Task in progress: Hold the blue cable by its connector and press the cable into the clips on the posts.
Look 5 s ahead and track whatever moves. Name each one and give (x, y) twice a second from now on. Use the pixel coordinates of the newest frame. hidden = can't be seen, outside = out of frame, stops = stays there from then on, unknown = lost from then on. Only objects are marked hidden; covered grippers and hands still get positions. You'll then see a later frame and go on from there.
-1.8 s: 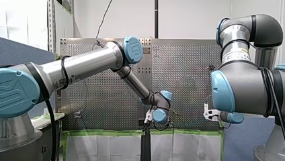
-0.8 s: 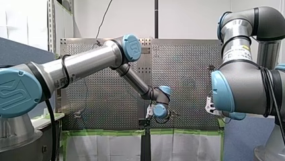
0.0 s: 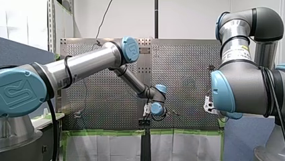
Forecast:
robot's left gripper: (164, 112) (163, 113) (161, 111) (160, 110) (159, 109) (160, 111) (161, 119) (161, 115) (159, 114) (160, 114) (166, 118)

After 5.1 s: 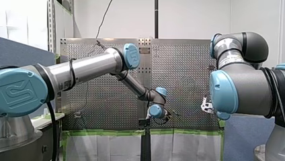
blue cable with connector: (148, 102) (151, 103) (151, 103) (152, 103) (152, 103) (152, 103) (152, 103) (152, 103) (151, 101) (148, 98) (145, 94)
robot's left gripper: (168, 117) (176, 118) (178, 117) (179, 116) (179, 116) (177, 117) (176, 117) (176, 117) (176, 111) (172, 99) (168, 91)

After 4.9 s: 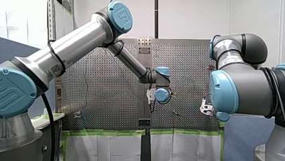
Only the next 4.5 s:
blue cable with connector: (145, 95) (142, 92) (141, 92) (139, 92) (138, 92) (138, 96) (139, 101) stops
robot's left gripper: (168, 92) (165, 86) (160, 81) (154, 75) (147, 70) (142, 77) (139, 82) stops
robot's right gripper: (210, 107) (209, 108) (208, 108) (207, 108) (206, 108) (199, 104) stops

